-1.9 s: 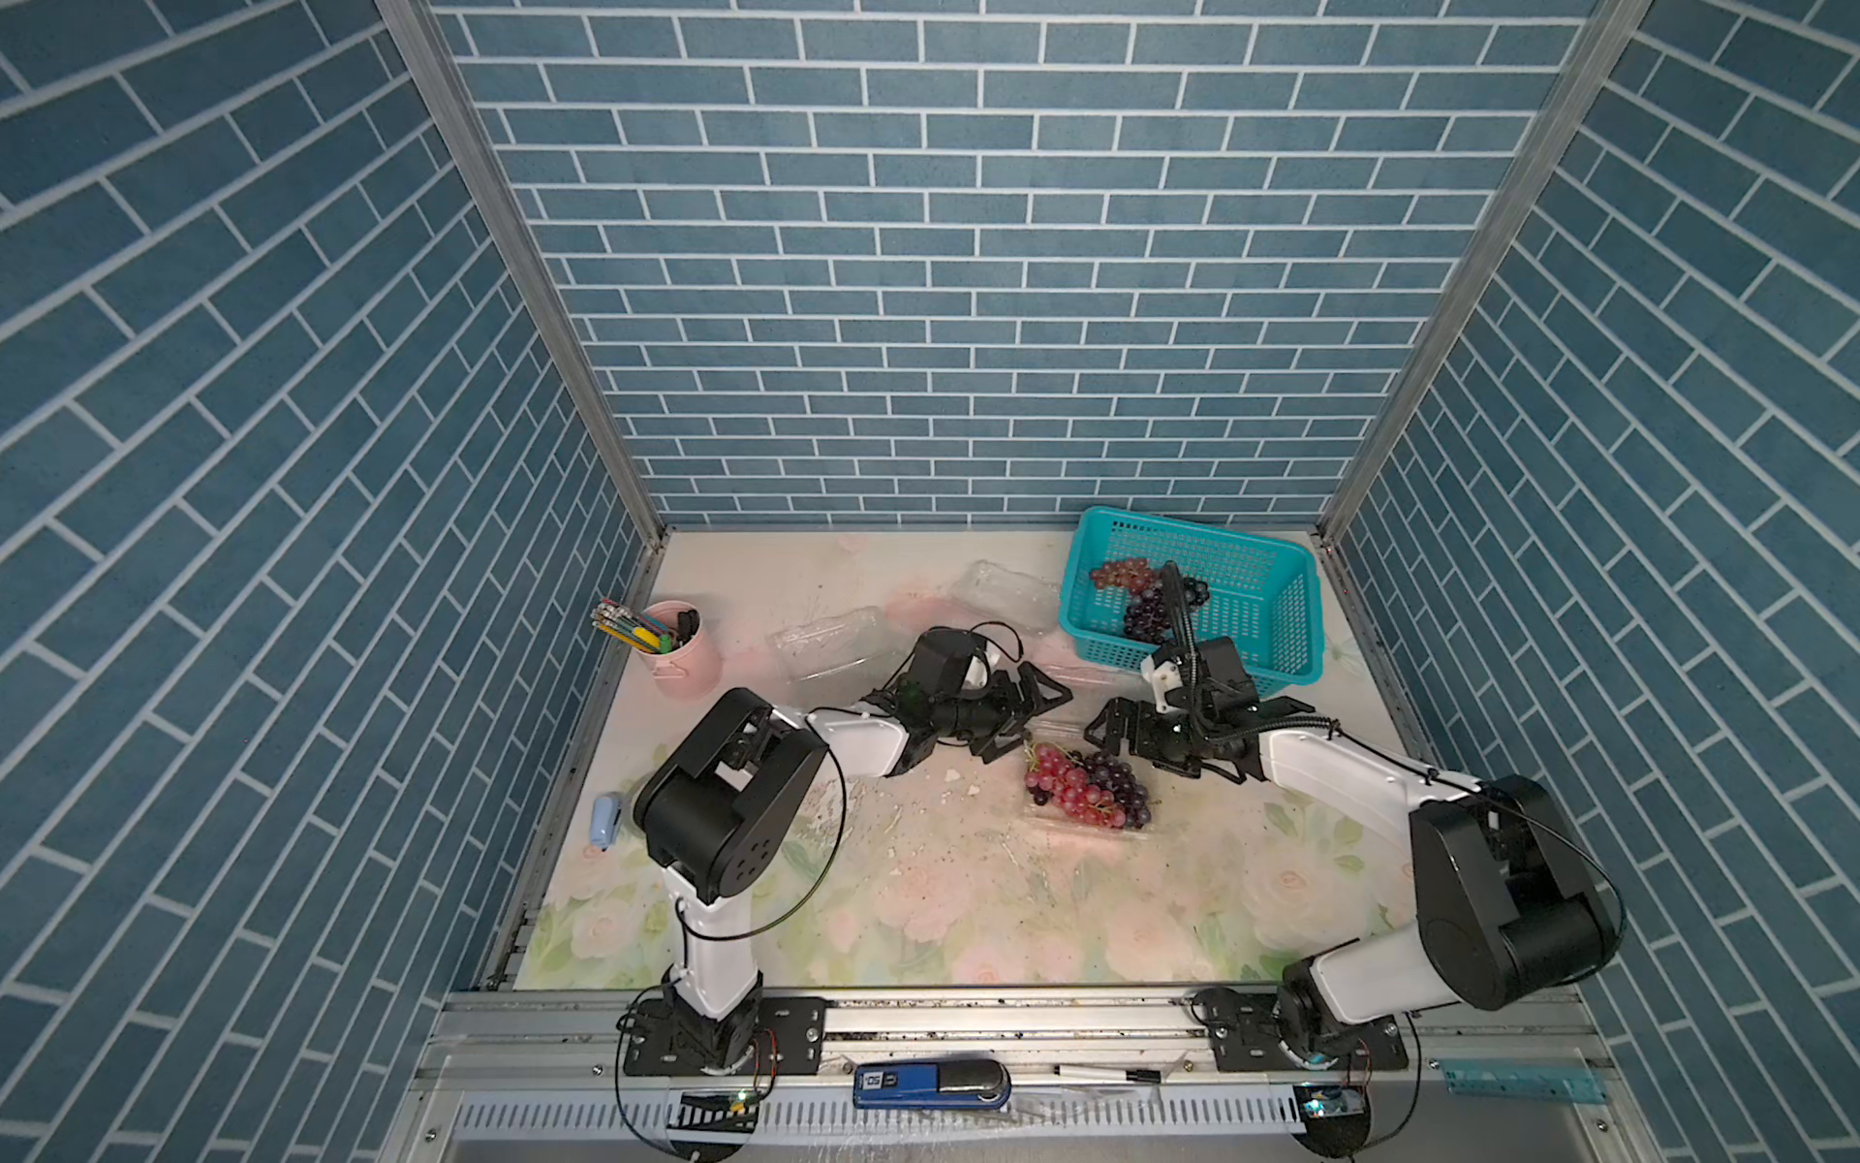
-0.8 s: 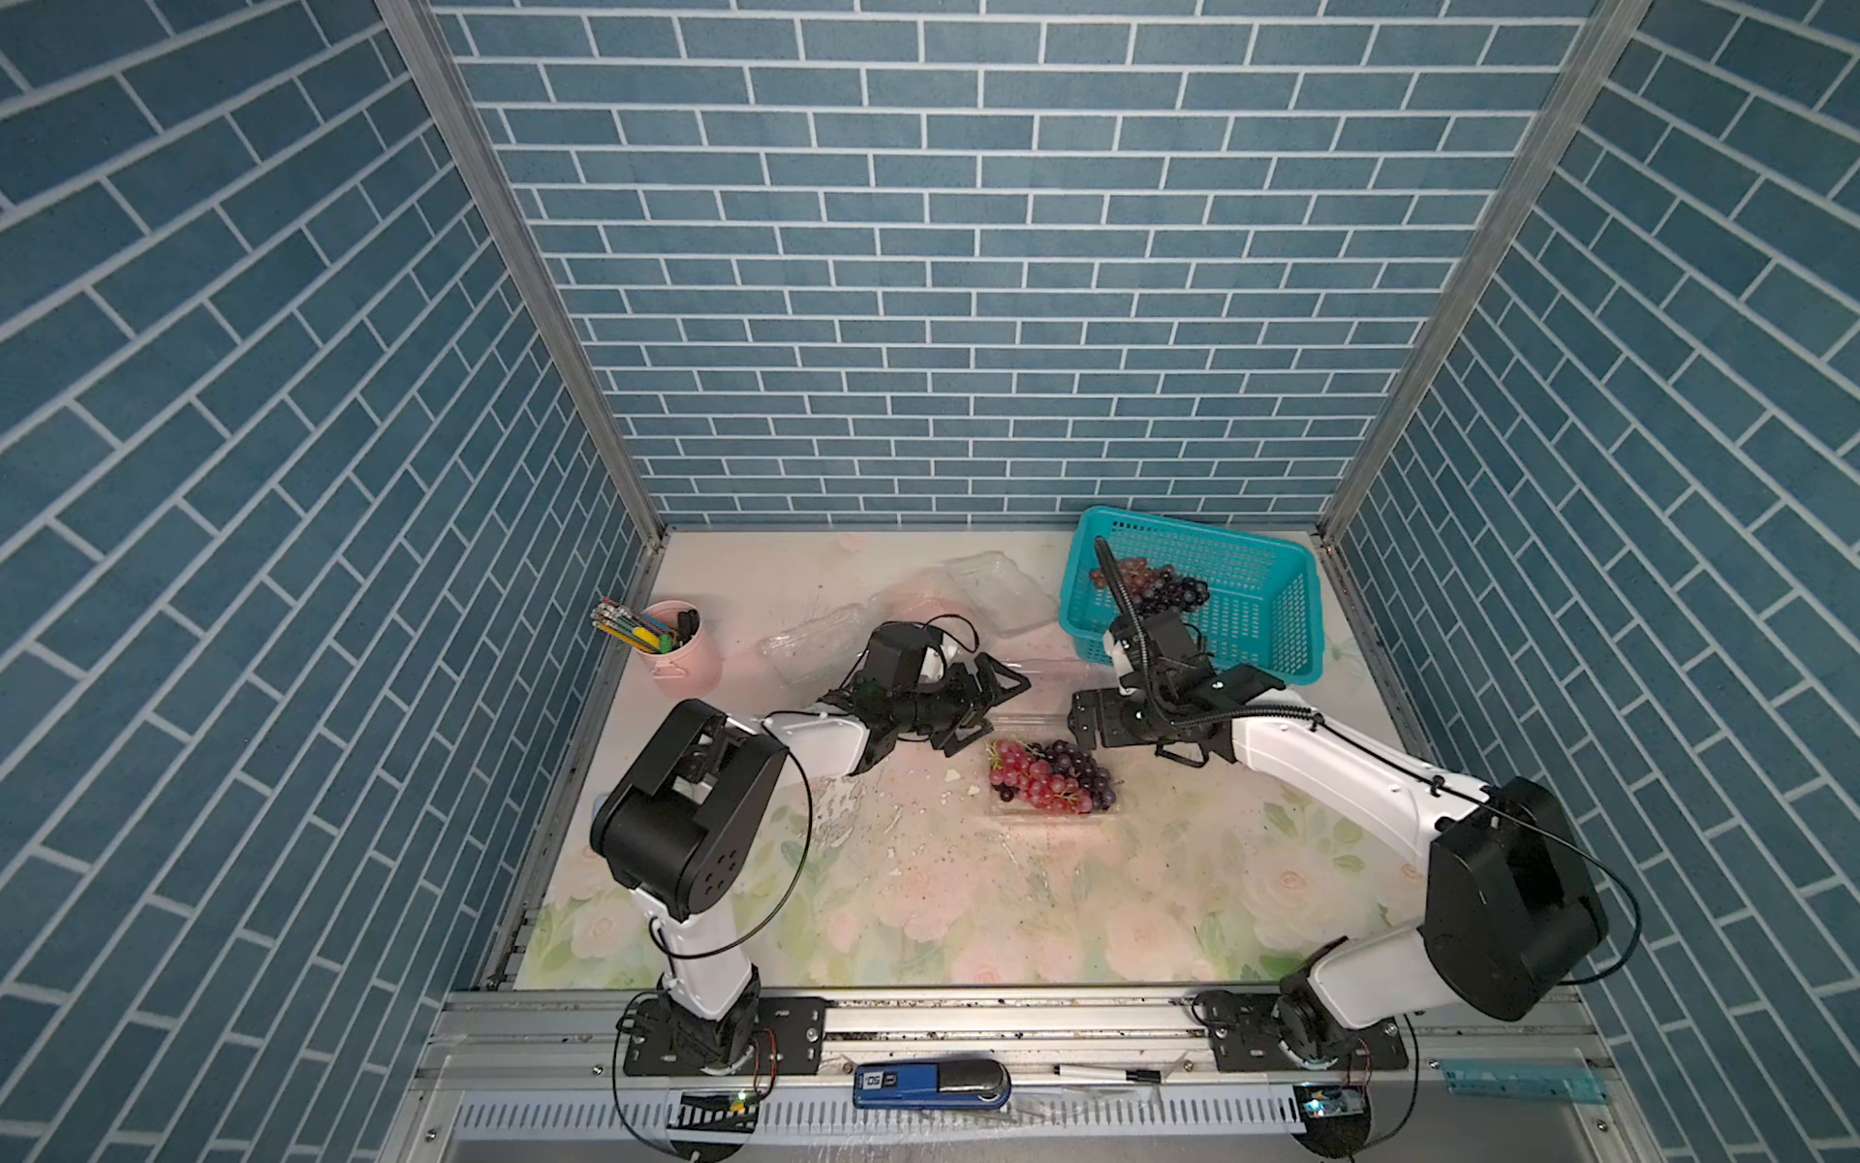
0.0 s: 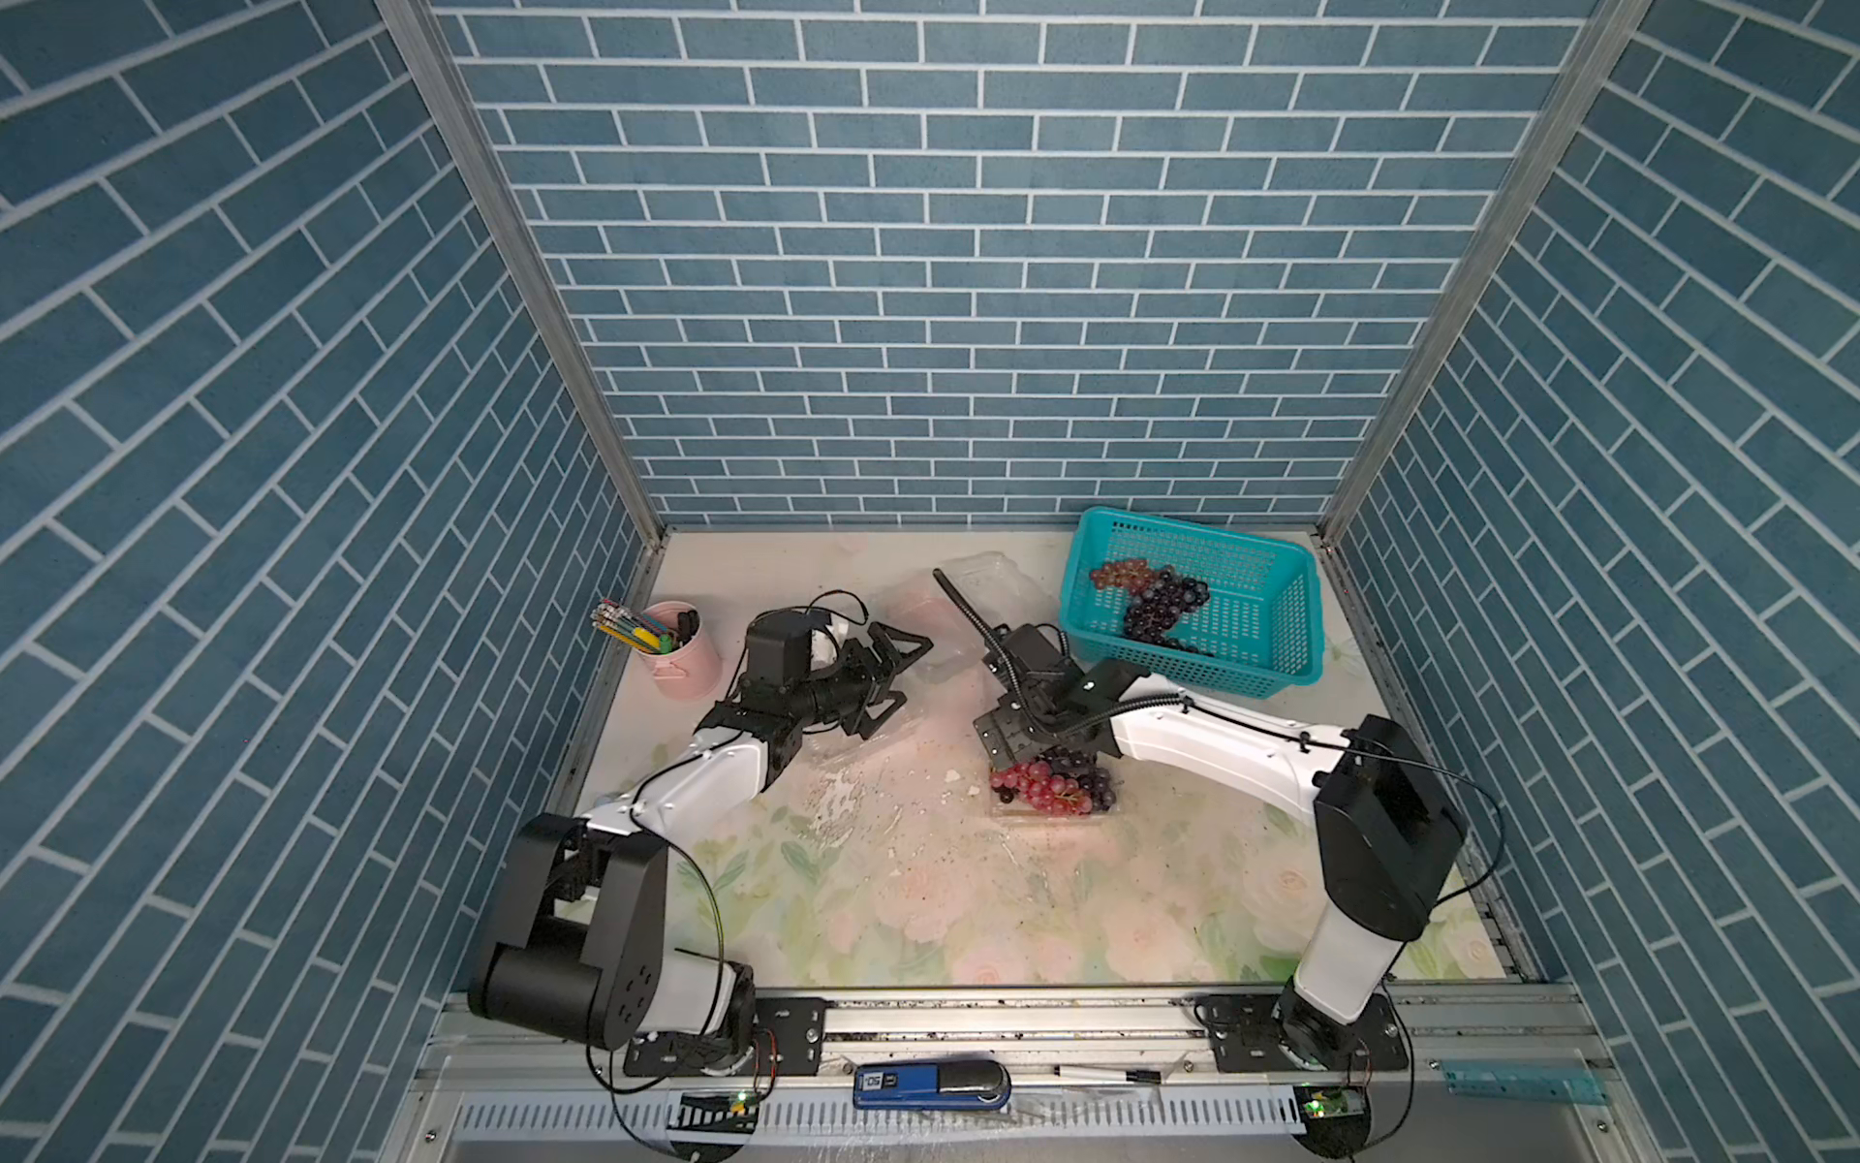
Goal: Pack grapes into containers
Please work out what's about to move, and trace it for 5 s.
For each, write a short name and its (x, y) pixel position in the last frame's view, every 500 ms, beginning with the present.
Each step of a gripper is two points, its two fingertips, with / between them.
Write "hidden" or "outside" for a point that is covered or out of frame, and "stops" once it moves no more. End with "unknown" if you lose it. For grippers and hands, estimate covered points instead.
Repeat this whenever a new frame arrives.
robot's left gripper: (906, 695)/(931, 644) (906, 707)/(931, 656) (907, 713)/(933, 663) (926, 721)/(955, 673) (962, 723)/(997, 678) (982, 719)/(1020, 678) (984, 714)/(1022, 674) (981, 706)/(1018, 667) (976, 711)/(1013, 672) (975, 708)/(1012, 670) (973, 694)/(1013, 661)
robot's right gripper: (992, 736)/(1053, 701) (999, 754)/(1057, 713) (1004, 761)/(1061, 719) (1016, 722)/(1081, 685) (1078, 741)/(1147, 728) (1059, 739)/(1120, 739) (1036, 725)/(1092, 725) (1027, 722)/(1081, 716) (1020, 717)/(1071, 710) (1031, 714)/(1083, 708) (1071, 709)/(1124, 710)

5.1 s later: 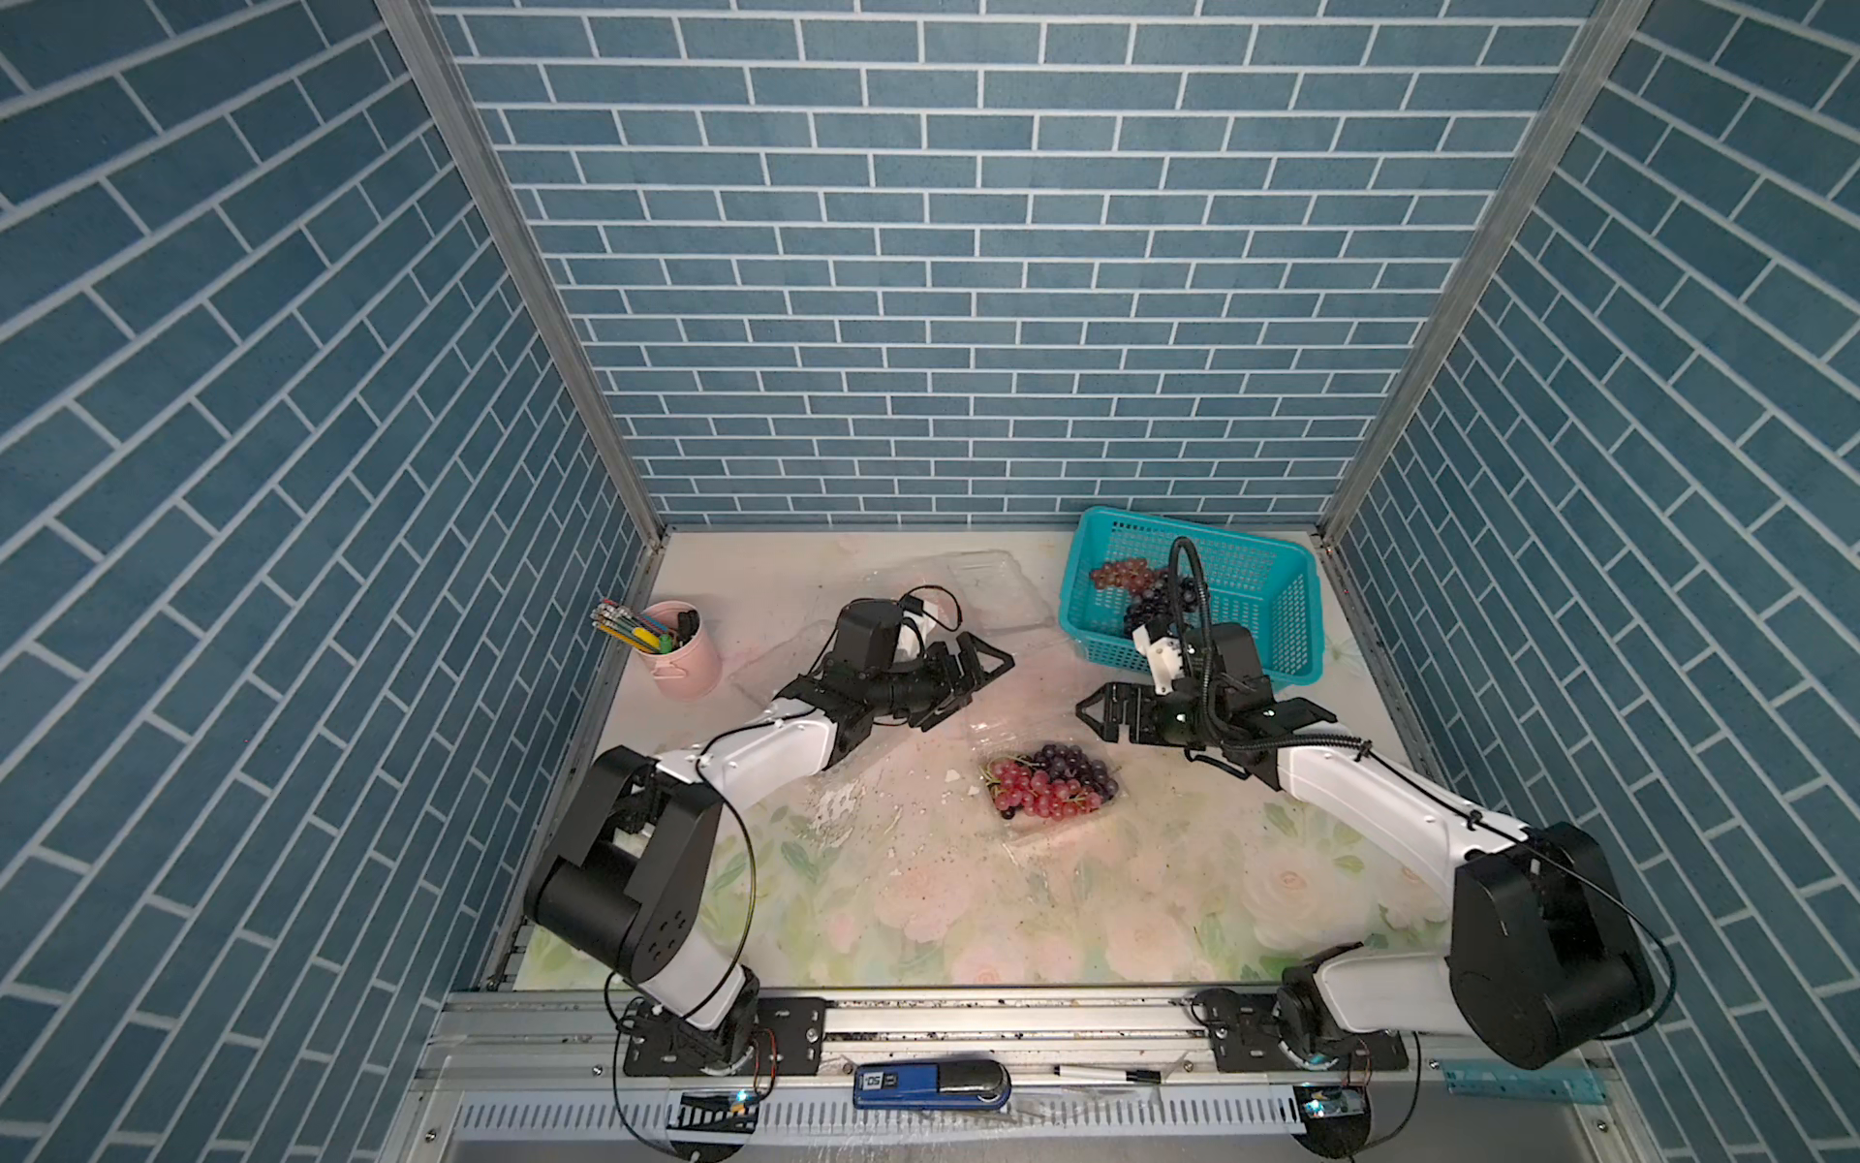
clear clamshell container with grapes: (1038, 741) (1038, 741) (1047, 766) (1052, 781) (1052, 773) (1052, 773) (1052, 785) stops
robot's left gripper: (972, 695)/(1012, 662) (987, 682)/(1030, 655) (1033, 720)/(1080, 696) (1047, 750)/(1094, 726) (1049, 725)/(1098, 704) (1043, 728)/(1092, 706) (1038, 739)/(1087, 716) (1038, 740)/(1087, 717) (1036, 750)/(1082, 724) stops
robot's right gripper: (1080, 709)/(1133, 715) (1126, 693)/(1172, 720) (1148, 724)/(1181, 763) (1151, 750)/(1171, 783) (1142, 771)/(1169, 803) (1119, 769)/(1151, 796) (1112, 776)/(1147, 800) (1101, 783)/(1137, 804) (1111, 766)/(1154, 787) (1147, 770)/(1193, 792) (1119, 784)/(1145, 805)

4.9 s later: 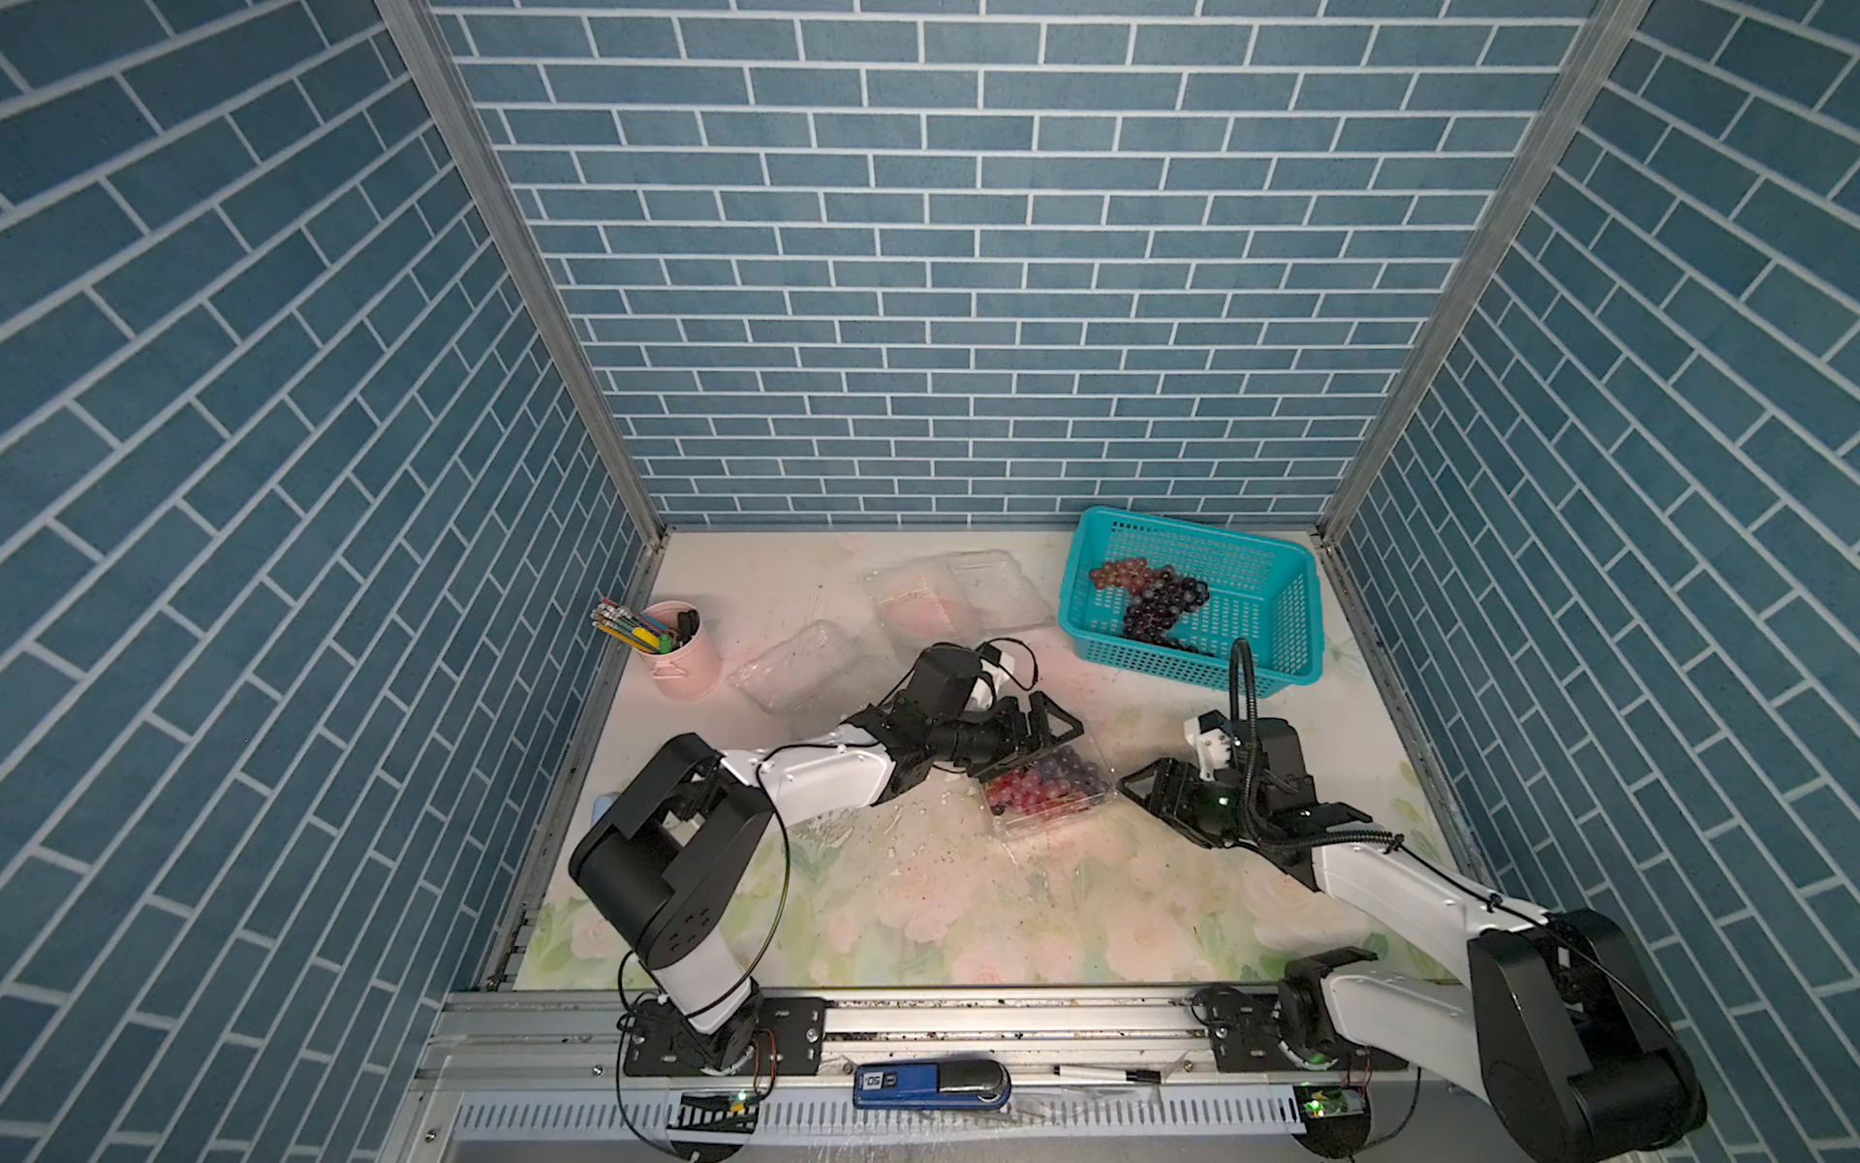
clear clamshell container with grapes: (1043, 788) (1040, 788) (1038, 790) (1036, 791) (1032, 791) (1028, 791) (1024, 791) (1016, 787) (1008, 781) stops
robot's left gripper: (1034, 755)/(1080, 730) (1031, 756)/(1079, 732) (1027, 759)/(1077, 736) (1025, 759)/(1076, 737) (1023, 760)/(1075, 738) (1023, 759)/(1074, 737) (1022, 758)/(1074, 736) (1003, 744)/(1053, 718) (985, 748)/(1036, 721) stops
robot's right gripper: (1120, 785)/(1151, 807) (1122, 785)/(1143, 805) (1121, 780)/(1133, 794) (1109, 785)/(1116, 795) (1106, 803)/(1111, 809) (1097, 813)/(1101, 818) (1095, 813)/(1099, 819) (1082, 778)/(1086, 783) (1064, 734)/(1069, 741) (1098, 759)/(1106, 771) (1084, 748)/(1089, 758)

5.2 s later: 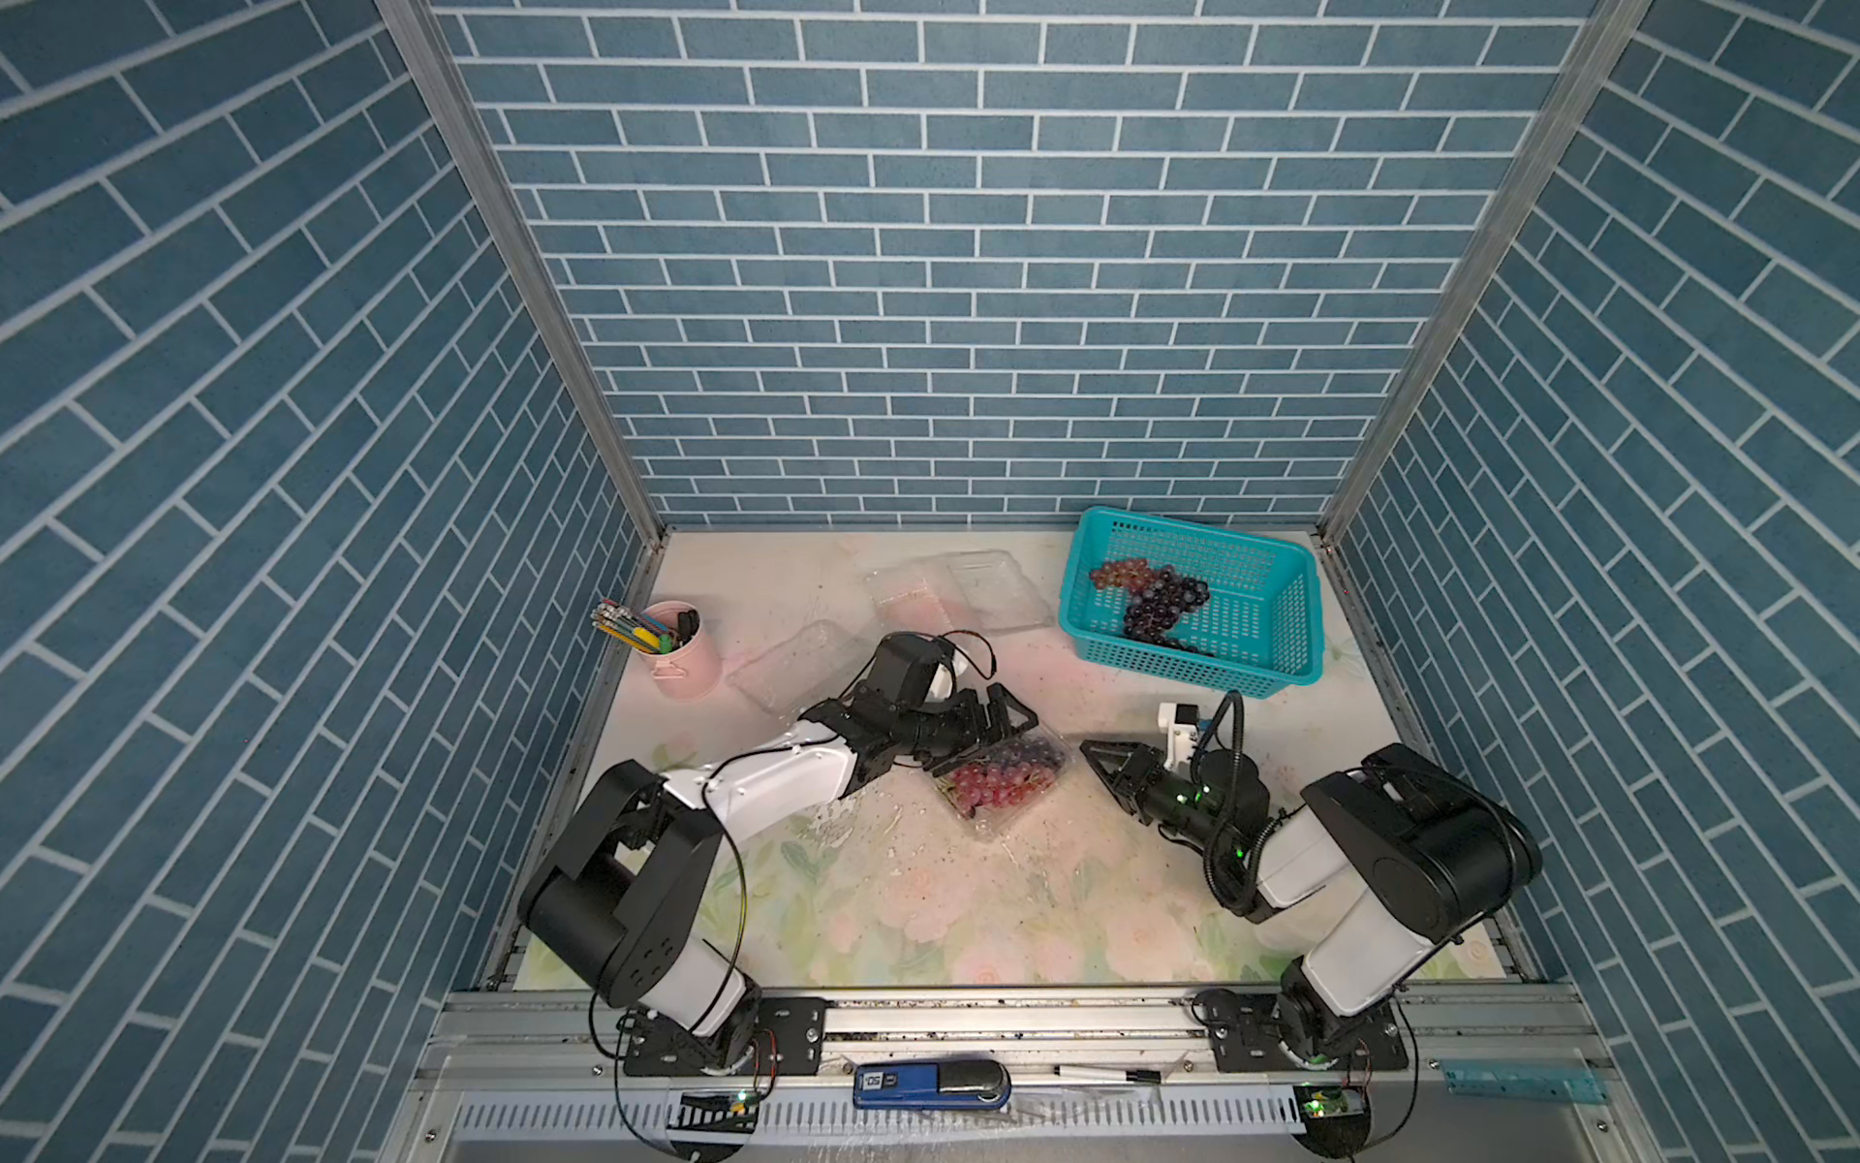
clear clamshell container with grapes: (1000, 776) (1000, 776) (996, 776) (994, 776) (994, 772) (994, 770) (1030, 761) (1078, 747) stops
robot's left gripper: (986, 748)/(1036, 721) (987, 748)/(1037, 722) (988, 751)/(1037, 725) (990, 751)/(1039, 726) (945, 711)/(1000, 687) (903, 797)/(953, 755) (949, 755)/(997, 716) (996, 714)/(1045, 683) (954, 804)/(995, 775) (989, 785)/(1010, 766) (981, 785)/(993, 773)
robot's right gripper: (1084, 745)/(1089, 756) (1074, 758)/(1078, 766) (1070, 761)/(1073, 767) (1067, 761)/(1068, 764) (1079, 722)/(1089, 738) (1078, 708)/(1115, 732) (1075, 727)/(1112, 752) (1110, 738)/(1151, 767) (1112, 733)/(1150, 759) (1100, 737)/(1131, 759) (1099, 745)/(1128, 767)

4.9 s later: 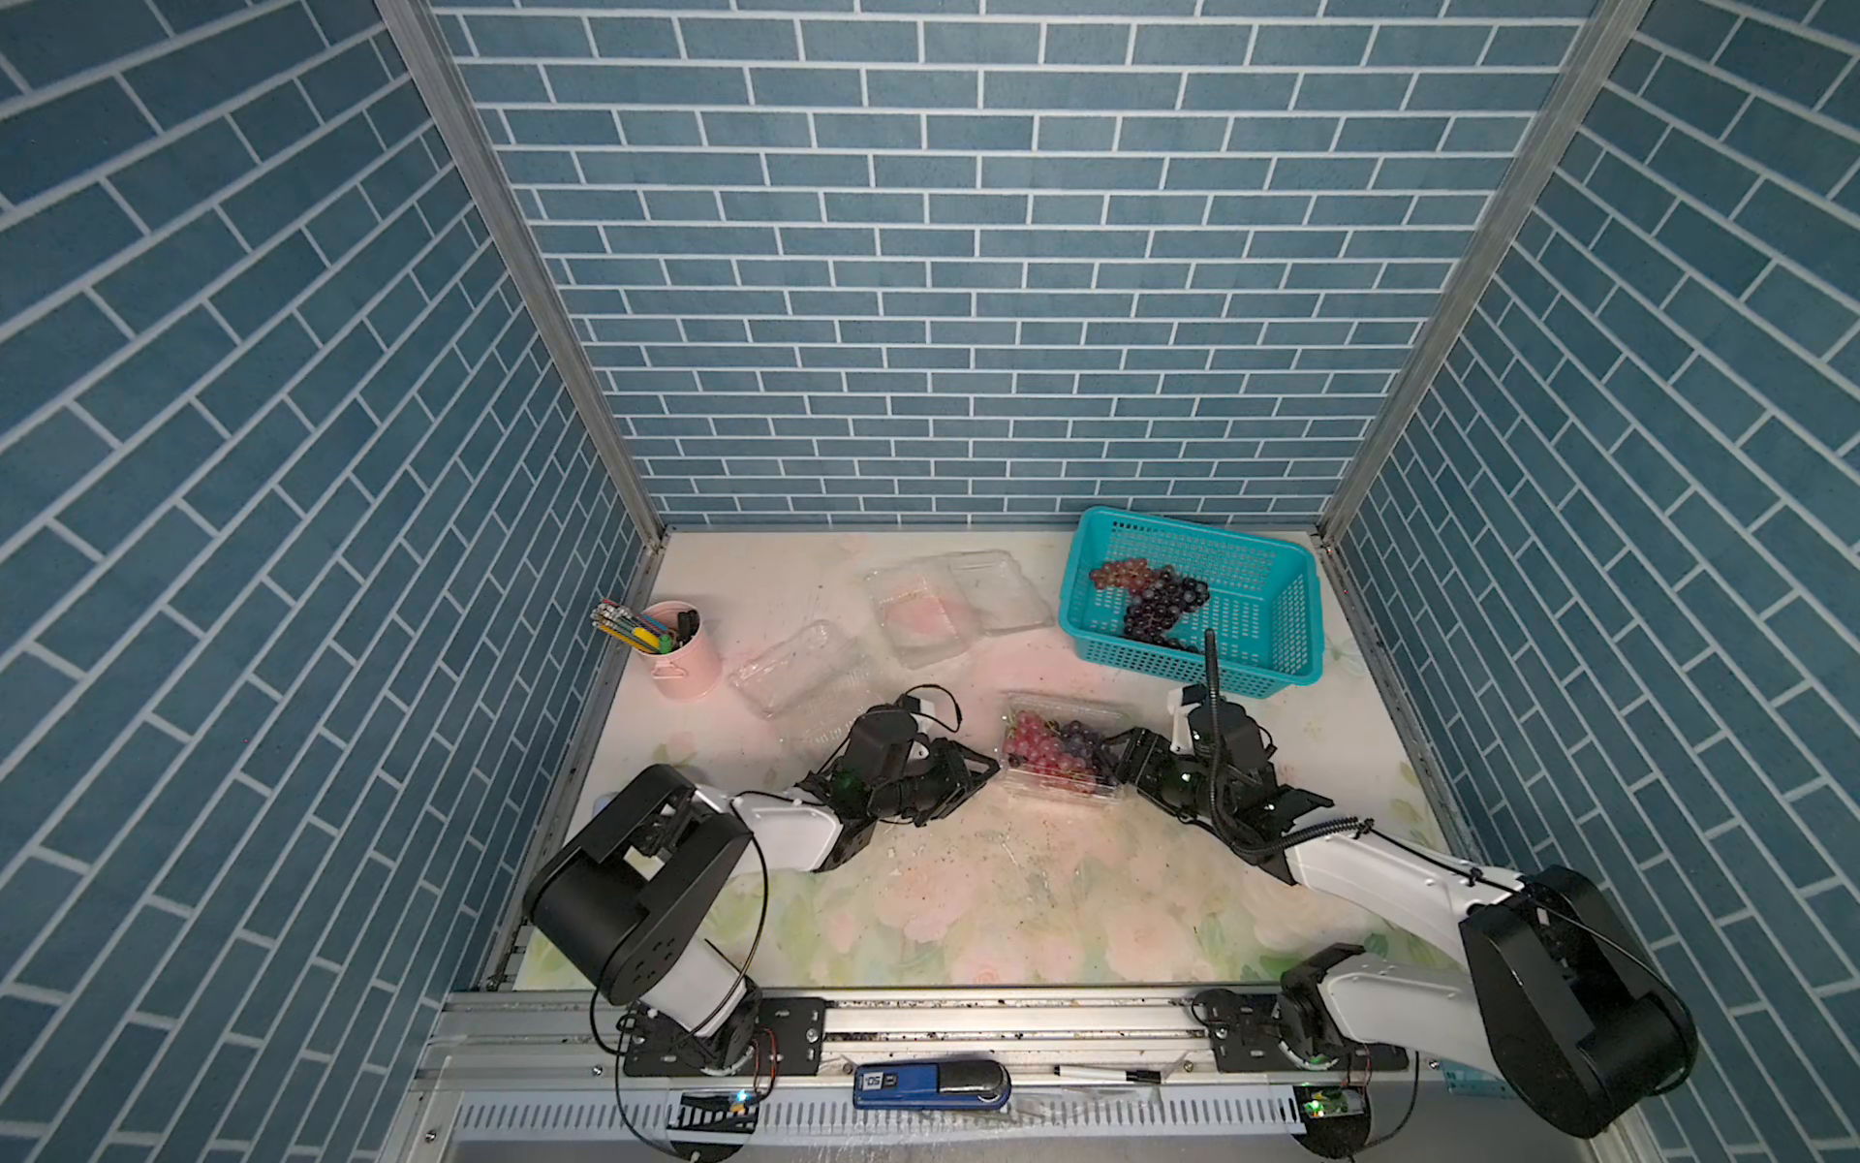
robot's left gripper: (985, 779)/(998, 767) (982, 780)/(995, 769) (989, 780)/(999, 771) (994, 778)/(1001, 771) (996, 774)/(1001, 768) (999, 770)/(1000, 768) (983, 780)/(995, 770) (952, 769)/(976, 749) (981, 744)/(1024, 712) (1008, 752)/(1053, 719) (1054, 741)/(1101, 711)
robot's right gripper: (1098, 746)/(1128, 767) (1099, 745)/(1128, 767) (1096, 749)/(1124, 770) (1092, 752)/(1118, 773) (1091, 752)/(1117, 772) (1091, 752)/(1117, 771) (1090, 754)/(1116, 773) (1095, 753)/(1129, 777) (1090, 743)/(1136, 771) (1081, 734)/(1123, 762) (1124, 722)/(1166, 757)

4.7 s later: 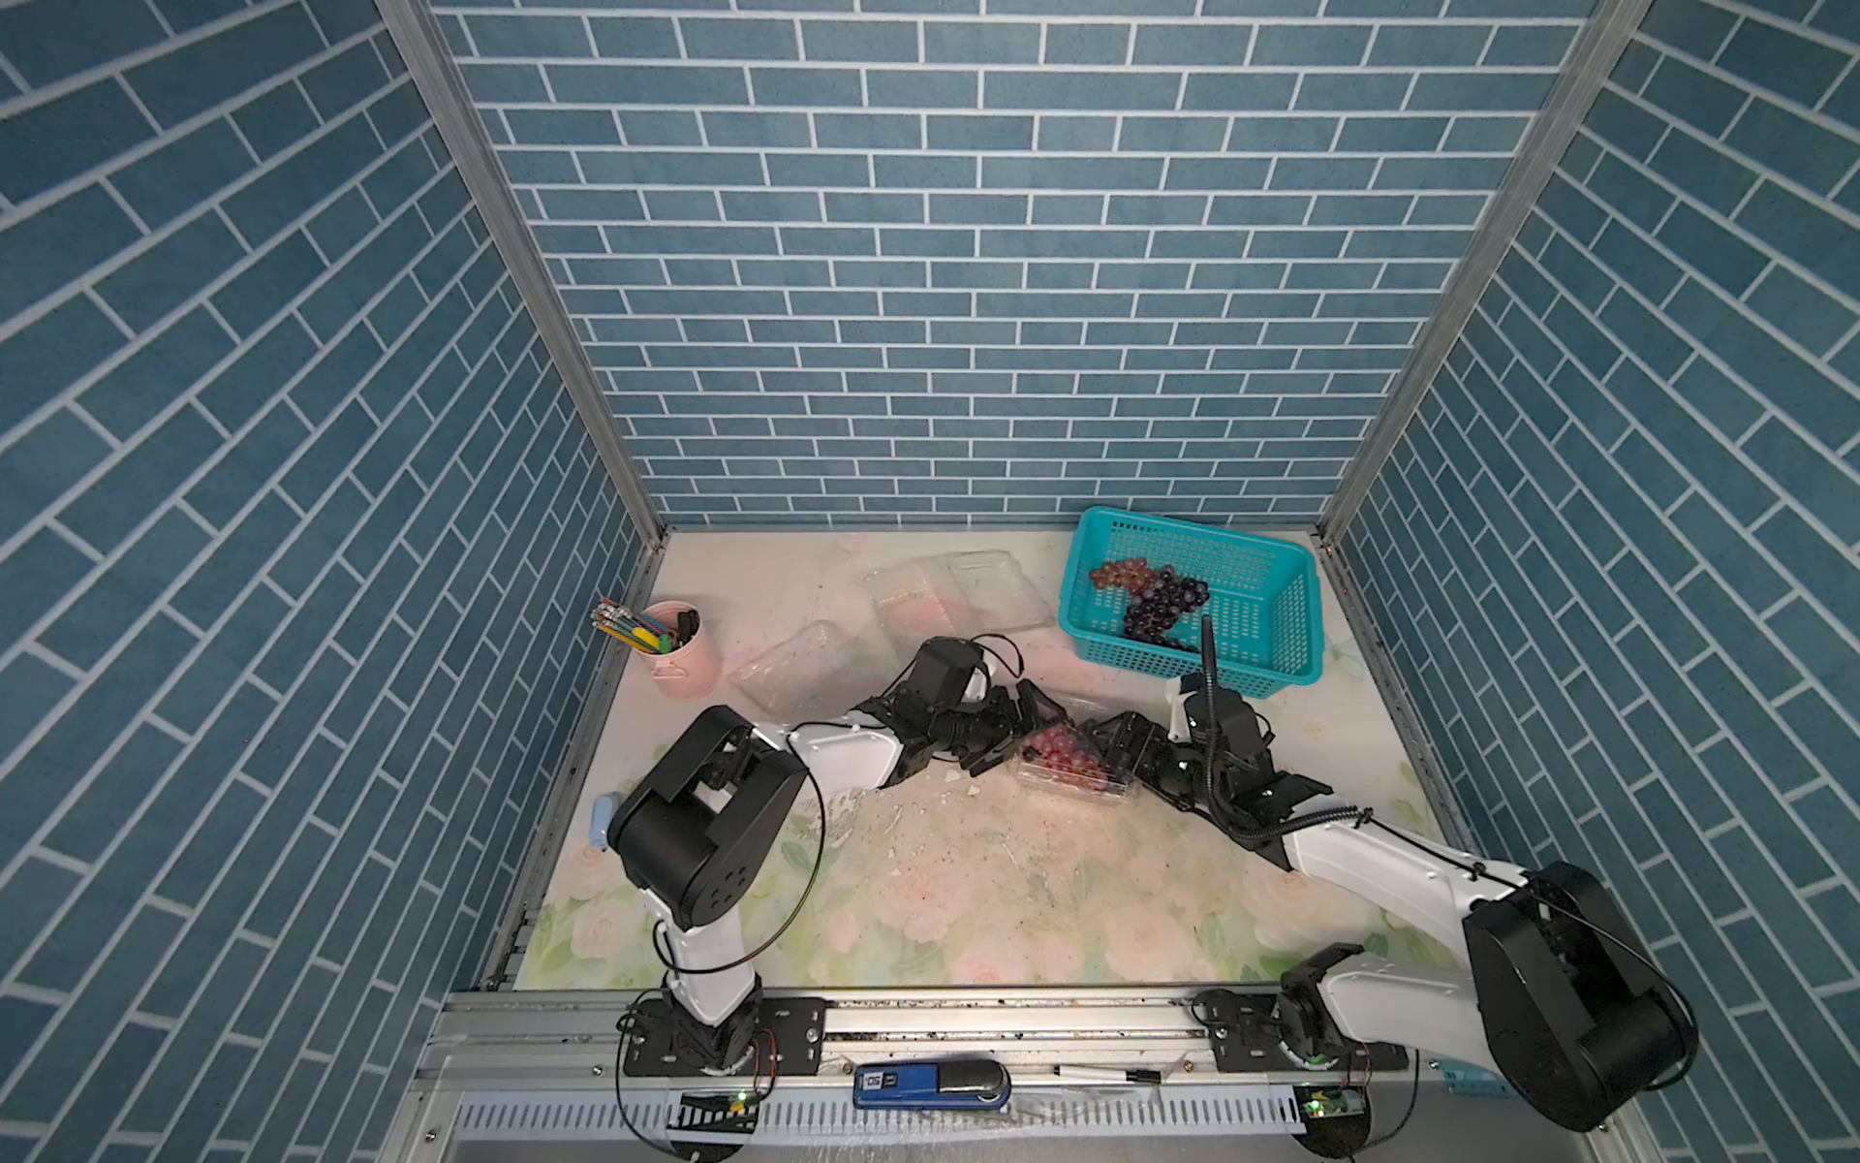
clear clamshell container with grapes: (1075, 747) (1117, 751) (1142, 752) stops
empty clear clamshell container: (820, 698) (820, 698) (820, 699) (820, 702) (822, 709) (847, 739) (886, 766) (898, 755) (908, 747) (925, 731) (930, 725)
robot's left gripper: (1020, 749)/(1066, 716) (1075, 740)/(1122, 711) (1088, 737)/(1135, 709) (991, 681)/(1049, 663) (890, 694)/(954, 678) (932, 724)/(993, 707) (985, 765)/(1047, 750) (835, 785)/(885, 739) (851, 801)/(892, 747) (884, 764)/(926, 717) (880, 766)/(922, 720)
robot's right gripper: (1089, 732)/(1131, 762) (1145, 726)/(1188, 763) (1169, 725)/(1216, 763) (1197, 685)/(1258, 719) (1103, 666)/(1170, 675) (1117, 669)/(1186, 677) (1149, 651)/(1217, 665) (1014, 688)/(1074, 679) (950, 740)/(1005, 727) (958, 754)/(1013, 747) (1004, 719)/(1068, 707)

